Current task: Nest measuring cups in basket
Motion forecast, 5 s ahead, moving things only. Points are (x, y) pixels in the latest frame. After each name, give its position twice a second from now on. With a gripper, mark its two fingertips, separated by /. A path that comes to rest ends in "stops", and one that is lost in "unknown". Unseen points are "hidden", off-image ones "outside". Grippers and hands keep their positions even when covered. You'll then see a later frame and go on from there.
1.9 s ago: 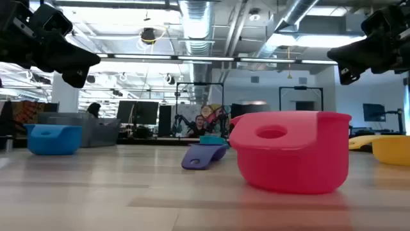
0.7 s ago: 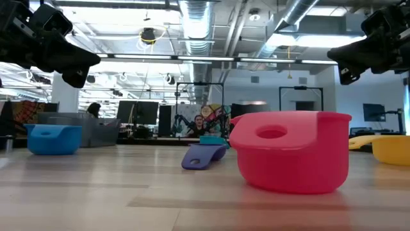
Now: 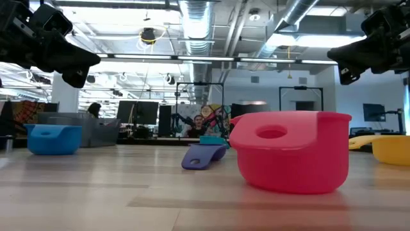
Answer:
robot's left gripper: (97, 59)/(97, 59) (97, 59)/(97, 59) (110, 65)/(110, 65) (113, 51)/(113, 51) (120, 51)/(122, 49) (120, 35)/(125, 29) (107, 64)/(113, 59) (98, 84)/(104, 81) (85, 92)/(94, 87) outside outside
robot's right gripper: (330, 59)/(326, 62) (330, 59)/(326, 62) (329, 59)/(325, 61) (315, 49)/(315, 53) (316, 46)/(316, 50) (289, 46)/(290, 50) (264, 45)/(266, 49) (248, 62)/(251, 65) (264, 69)/(271, 73) (284, 82)/(298, 87) (273, 76)/(284, 83)

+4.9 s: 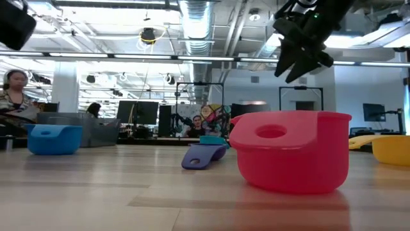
red measuring cup: (290, 152) (290, 152) (290, 152) (290, 152) (290, 152) (279, 122) (267, 92) (196, 48) (4, 10) hidden hidden
robot's left gripper: outside outside (99, 77)/(107, 64) (203, 81)/(211, 65) (248, 104)/(264, 87) (245, 135)/(263, 120) (239, 153)/(246, 149) (181, 84)/(181, 84) outside outside outside
robot's right gripper: (275, 77)/(287, 83) (268, 75)/(279, 83) (307, 95)/(318, 100) (326, 95)/(335, 97) (324, 87)/(330, 89) (323, 86)/(328, 89) (325, 86)/(329, 88) (314, 83)/(317, 85) (301, 77)/(305, 80) (279, 66)/(284, 71) (282, 66)/(287, 72)

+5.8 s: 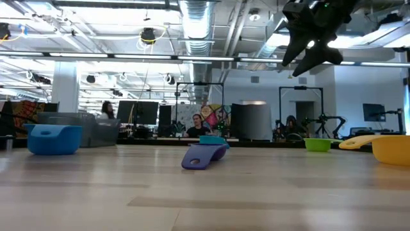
blue measuring cup: (54, 139) (54, 139) (54, 139) (54, 139) (50, 138) (46, 138) (32, 101) (12, 41) hidden hidden hidden
robot's left gripper: outside outside (63, 67)/(74, 66) (45, 107)/(55, 109) (30, 123)/(38, 127) (31, 137)/(34, 139) (55, 107)/(55, 107) (16, 45)/(16, 45) outside outside outside
robot's right gripper: (283, 66)/(294, 77) (305, 80)/(317, 86) (312, 80)/(322, 86) (311, 82)/(320, 86) (311, 82)/(320, 86) (310, 82)/(319, 86) (308, 81)/(316, 85) (309, 80)/(316, 84) (302, 78)/(308, 82) stops

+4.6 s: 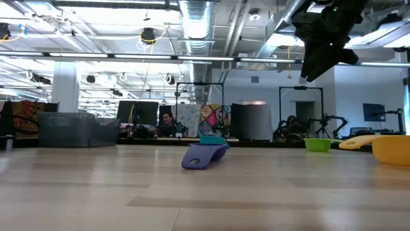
robot's left gripper: outside outside outside outside outside outside outside (36, 58)/(55, 52) (77, 56)/(93, 48) (78, 68)/(94, 62) (47, 83)/(62, 77)
robot's right gripper: (302, 78)/(308, 82) (301, 77)/(307, 81) (301, 77)/(307, 81) (300, 77)/(307, 81) (298, 77)/(306, 81) (294, 76)/(301, 81) (295, 74)/(303, 79) (305, 62)/(314, 69) (318, 62)/(326, 69) (336, 62)/(344, 68) (364, 71)/(371, 73)

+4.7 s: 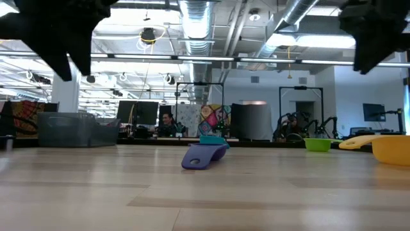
robot's left gripper: (73, 80)/(88, 75) (9, 82)/(27, 75) outside outside outside outside outside outside outside outside outside
robot's right gripper: (356, 71)/(364, 74) (366, 70)/(373, 73) (360, 73)/(367, 76) (359, 74)/(366, 76) (356, 73)/(364, 76) (356, 73)/(364, 76) (358, 75)/(365, 77) (266, 1)/(268, 12) outside/(203, 2) outside/(114, 11) (23, 69)/(43, 89)

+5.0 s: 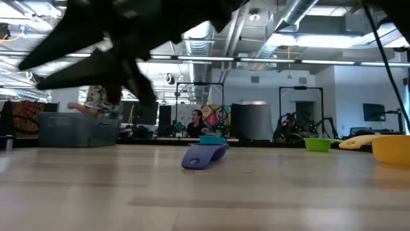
yellow measuring cup: (392, 149) (392, 149) (392, 149) (392, 149) (392, 149) (392, 149) (392, 149) (392, 149) (392, 149) (384, 149) (299, 112)
robot's left gripper: outside outside (12, 1)/(12, 1) (103, 30)/(104, 27) (159, 41)/(162, 37) (171, 61)/(176, 57) (174, 66)/(178, 63) (178, 69)/(182, 66) (182, 67)/(187, 63) (175, 68)/(179, 64) (178, 66)/(182, 62)
robot's right gripper: (23, 69)/(43, 89) outside/(13, 124) (156, 60)/(162, 68) (252, 78)/(256, 83) (322, 79)/(326, 84) (371, 87)/(381, 95) outside (401, 102)/(406, 107) (401, 135)/(399, 134) (392, 147)/(390, 147) (310, 117)/(310, 117)

